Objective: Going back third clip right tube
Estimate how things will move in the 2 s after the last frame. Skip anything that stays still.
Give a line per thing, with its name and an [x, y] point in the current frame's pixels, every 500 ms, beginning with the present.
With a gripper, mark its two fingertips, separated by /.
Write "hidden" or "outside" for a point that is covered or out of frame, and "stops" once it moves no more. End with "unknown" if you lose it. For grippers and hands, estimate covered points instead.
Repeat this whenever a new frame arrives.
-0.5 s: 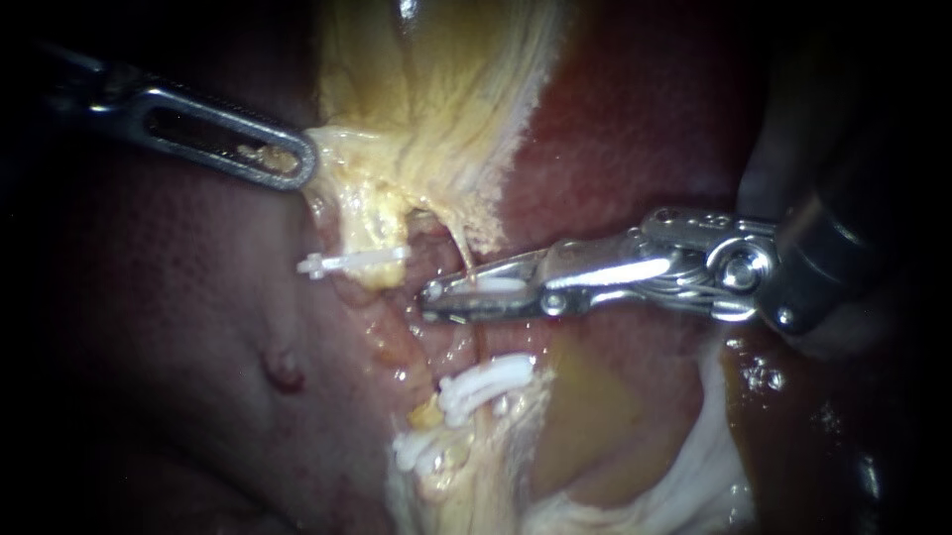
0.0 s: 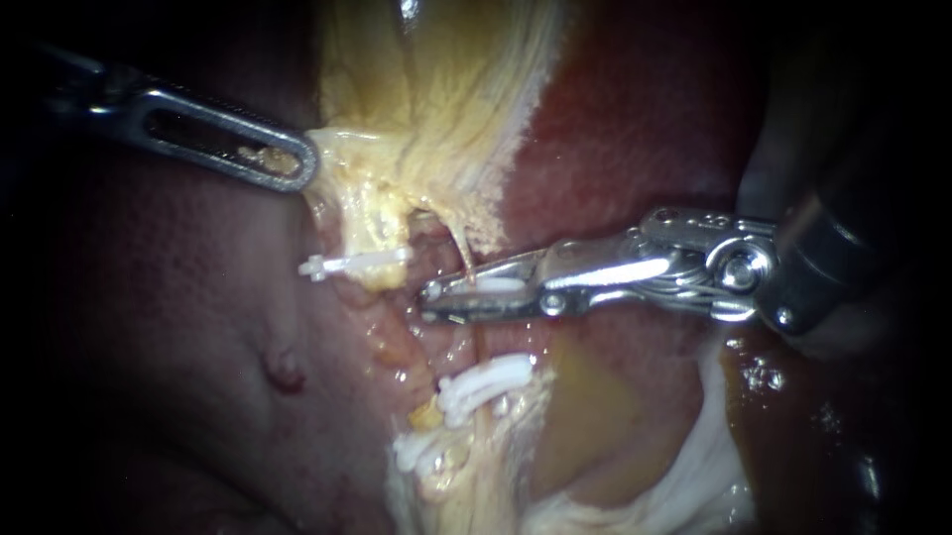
left gripper: [315, 165]/[309, 172] [315, 166]/[309, 174] [318, 169]/[312, 176] [329, 179]/[322, 186] [341, 190]/[333, 197]
right gripper: [424, 291]/[424, 314] [433, 287]/[427, 320] [458, 259]/[442, 337] [512, 261]/[503, 345] [566, 262]/[563, 352]

